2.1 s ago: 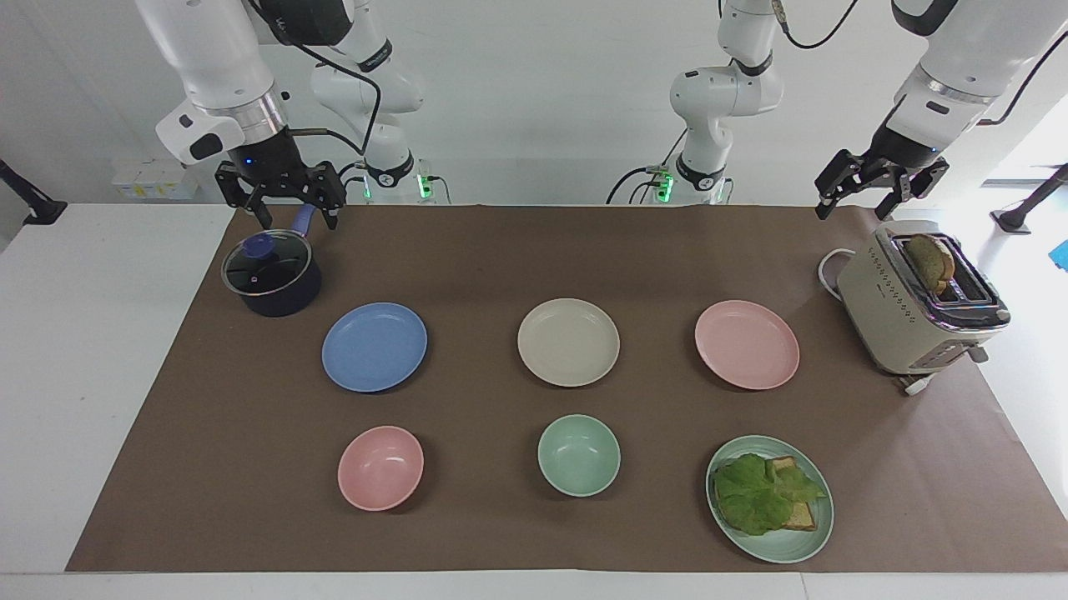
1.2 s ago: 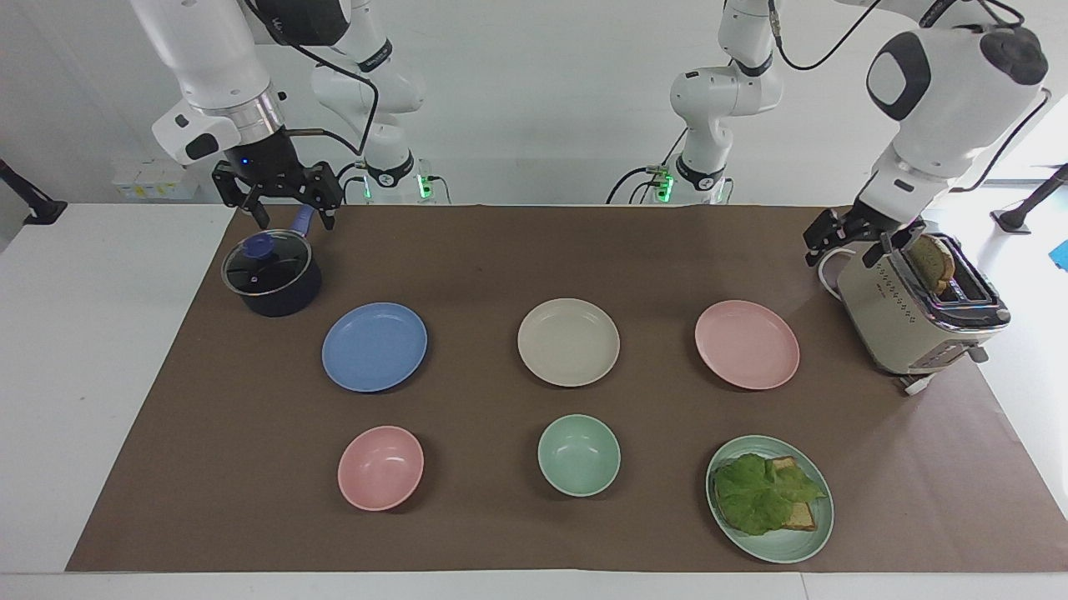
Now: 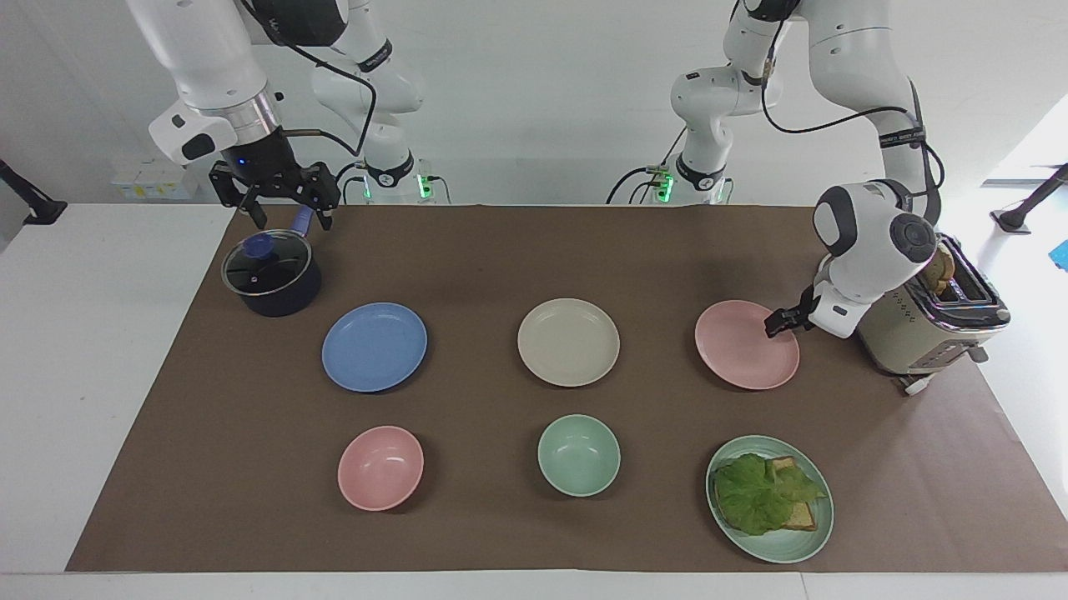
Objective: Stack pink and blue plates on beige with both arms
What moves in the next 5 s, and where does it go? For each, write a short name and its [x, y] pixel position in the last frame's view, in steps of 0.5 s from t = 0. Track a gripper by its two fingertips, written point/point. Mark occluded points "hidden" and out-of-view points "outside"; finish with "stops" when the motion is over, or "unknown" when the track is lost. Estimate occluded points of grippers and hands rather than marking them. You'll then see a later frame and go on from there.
pink plate: [746, 345] [741, 342] [725, 326] [658, 321] [585, 331] [569, 340] stops
robot's left gripper: [772, 333]/[808, 325] [781, 328]/[783, 327] [784, 301]/[786, 300] [688, 300]/[690, 299] [632, 316]/[634, 315] [629, 322]/[662, 314] [745, 343]/[789, 335] [810, 303]/[864, 298] [818, 273]/[874, 268] stops
robot's right gripper: [265, 223]/[325, 225] [264, 223]/[324, 225] [264, 223]/[324, 225] [264, 223]/[324, 225] [264, 223]/[324, 225] [263, 223]/[323, 225] [258, 227]/[318, 229] [268, 273]/[324, 275] [277, 343]/[328, 344] [294, 364]/[340, 362] [312, 363]/[332, 360]

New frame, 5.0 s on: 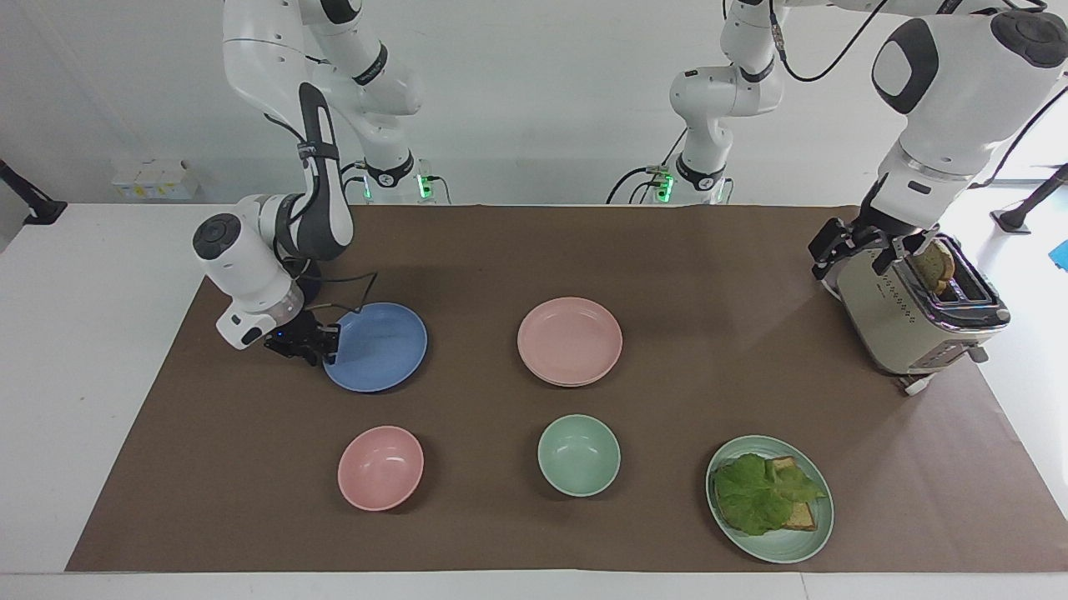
blue plate: [374, 347] [385, 355] [413, 345] [486, 328] [535, 325] [565, 330] [571, 335] stops
robot's right gripper: [313, 362]/[332, 360] [333, 357]/[335, 357] [357, 350]/[359, 349] [434, 329]/[437, 329] [489, 320]/[491, 320] [513, 330]/[515, 330] [522, 337]/[524, 337] [513, 339]/[531, 337] [499, 341]/[542, 333] [434, 326]/[481, 322] [330, 272]/[383, 274]

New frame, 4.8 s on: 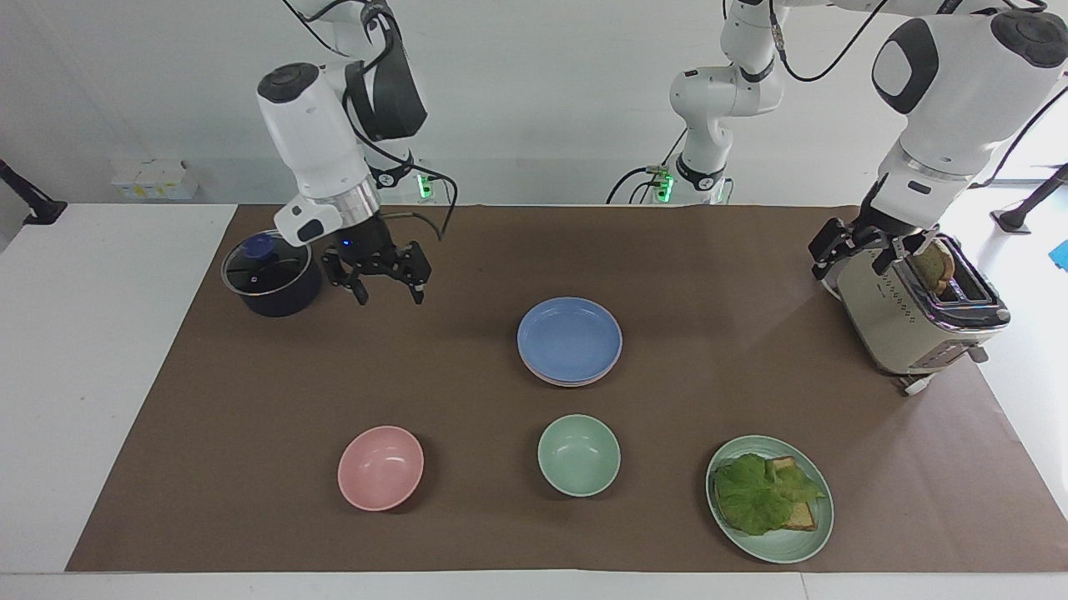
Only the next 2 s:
robot's right gripper: [367, 302]/[419, 301] [289, 243]/[346, 247] [266, 215]/[328, 217] stops

